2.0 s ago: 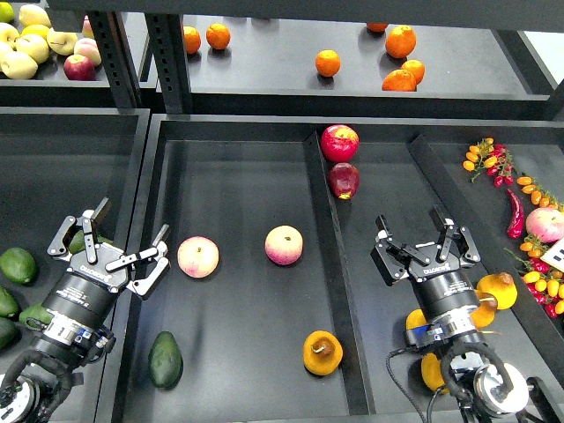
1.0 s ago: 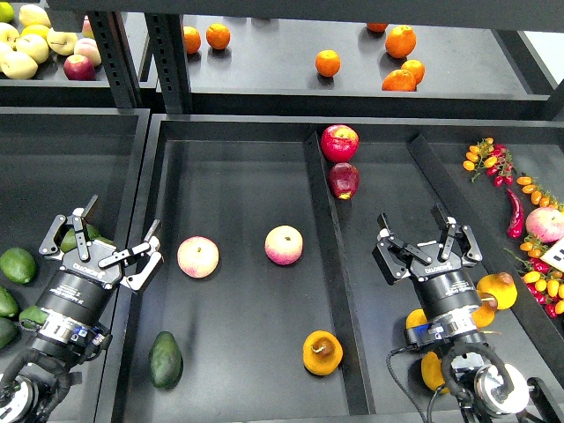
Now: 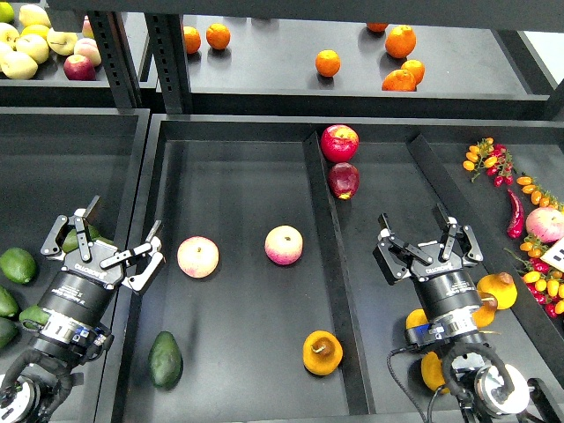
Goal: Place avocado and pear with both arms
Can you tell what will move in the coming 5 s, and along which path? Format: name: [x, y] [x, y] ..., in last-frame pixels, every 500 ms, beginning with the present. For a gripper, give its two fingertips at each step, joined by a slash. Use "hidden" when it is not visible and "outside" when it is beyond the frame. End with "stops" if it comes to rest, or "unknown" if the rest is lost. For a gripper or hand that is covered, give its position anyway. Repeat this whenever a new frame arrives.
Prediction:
robot's left gripper: [114, 202]/[168, 227] [127, 206]/[179, 233] [200, 204]/[241, 249] [231, 226]/[233, 284] [222, 277]/[187, 316] [214, 322]/[168, 344] [214, 341]/[166, 357] [209, 344]/[160, 356] [200, 339]/[151, 351] [189, 342]/[140, 354] [186, 348]/[138, 360]
robot's right gripper: [434, 215]/[386, 221] [434, 215]/[386, 221] [436, 215]/[387, 221] [438, 213]/[389, 219] [451, 195]/[402, 199] [452, 188]/[404, 192] stops

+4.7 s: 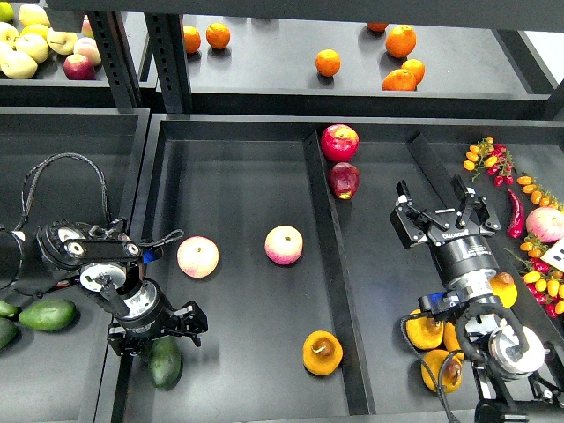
dark green avocado: [165, 360] [165, 362] [167, 364] [170, 365] [173, 361] [182, 334] [151, 304] [80, 301] [68, 331] [63, 342] [62, 355]
robot's left gripper: [186, 344]/[138, 356] [186, 352]/[139, 365] [187, 358]/[141, 371] [183, 361]/[142, 372] [176, 361]/[148, 370] [184, 340]/[163, 347] [157, 286]/[135, 293] [84, 300]/[61, 309] [72, 331]/[48, 341] [64, 350]/[36, 362] [69, 348]/[30, 364]
robot's right gripper: [452, 187]/[404, 190] [452, 187]/[404, 190] [452, 187]/[404, 190] [452, 187]/[403, 190] [450, 187]/[402, 191] [450, 187]/[401, 191] [450, 187]/[401, 191] [463, 152]/[412, 155] stops

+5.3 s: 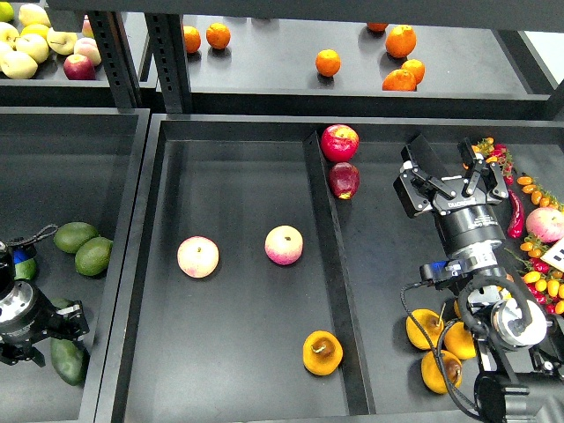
robot's left gripper: [71, 344]/[22, 363] [74, 270]/[32, 305] [94, 218]/[99, 271] [110, 184]/[148, 227] [129, 240]/[176, 266] [148, 250]/[194, 278] [165, 257]/[210, 288] [174, 261]/[217, 293] [178, 263]/[221, 297] [183, 266]/[226, 300] [185, 267]/[227, 302]
robot's right gripper: [459, 152]/[408, 156] [434, 171]/[386, 177] [353, 244]/[310, 261] [348, 267]/[313, 303] [350, 309]/[335, 361] [368, 329]/[364, 383] [360, 338]/[354, 390] [351, 343]/[345, 394] [342, 355]/[338, 393] [338, 364]/[336, 375] [337, 362]/[336, 365]

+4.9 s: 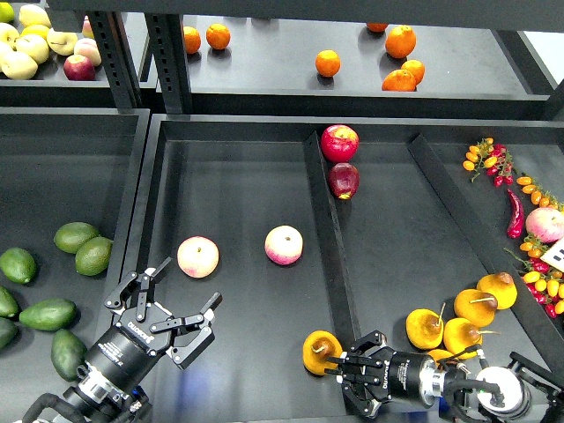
robot's left gripper: [185, 267]/[227, 302] [186, 269]/[229, 303] [186, 269]/[229, 304] [186, 271]/[228, 306] [187, 277]/[229, 312] [192, 279]/[233, 316] [195, 282]/[236, 318] stops
robot's right gripper: [337, 362]/[336, 365] [337, 357]/[332, 376] [343, 345]/[330, 393] [334, 344]/[322, 391] [327, 347]/[315, 395] [327, 330]/[315, 378] [330, 335]/[319, 383] [333, 342]/[322, 390] [325, 319]/[313, 359] [314, 320]/[301, 359] [325, 330]/[314, 374]

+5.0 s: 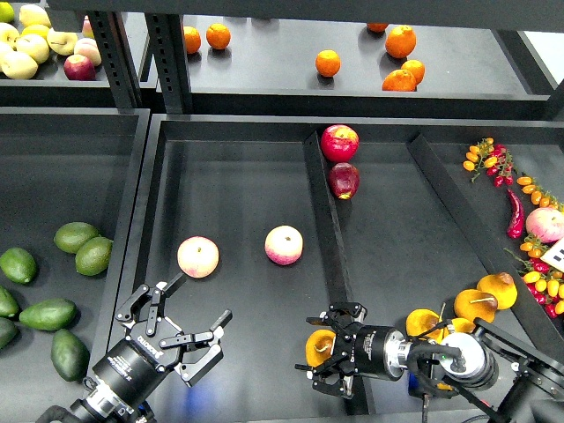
yellow-orange pear: [325, 352] [325, 352] [325, 352] [326, 355] [330, 363] [331, 358] [325, 355] [323, 360] stops
robot's right gripper: [325, 330]/[314, 374] [332, 334]/[322, 380] [330, 335]/[319, 381] [330, 344]/[322, 376] [328, 349]/[323, 371] [327, 327]/[321, 346] [326, 321]/[319, 340] [324, 320]/[314, 352] [325, 327]/[314, 363] [323, 340]/[315, 371] [327, 342]/[320, 371]

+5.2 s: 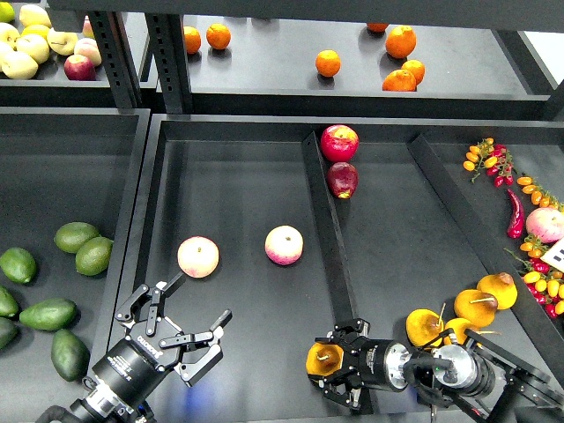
yellow-orange pear: [326, 360] [325, 360] [324, 360] [325, 355] [334, 340] [373, 301] [373, 301] [377, 312] [400, 365] stops
robot's left gripper: [195, 282]/[237, 319] [196, 283]/[237, 320] [196, 283]/[237, 320] [196, 283]/[237, 320] [196, 283]/[237, 320] [196, 283]/[237, 320] [197, 284]/[238, 321] [197, 284]/[238, 321] [198, 284]/[239, 322] [196, 283]/[238, 321] [177, 271]/[220, 307]
robot's right gripper: [329, 342]/[321, 374] [332, 342]/[325, 374] [330, 346]/[326, 365] [326, 328]/[321, 346] [351, 287]/[344, 304] [404, 312]/[397, 330] [412, 341]/[405, 360] [415, 349]/[406, 373] [413, 341]/[401, 372] [420, 244]/[397, 271] [384, 204]/[348, 223]

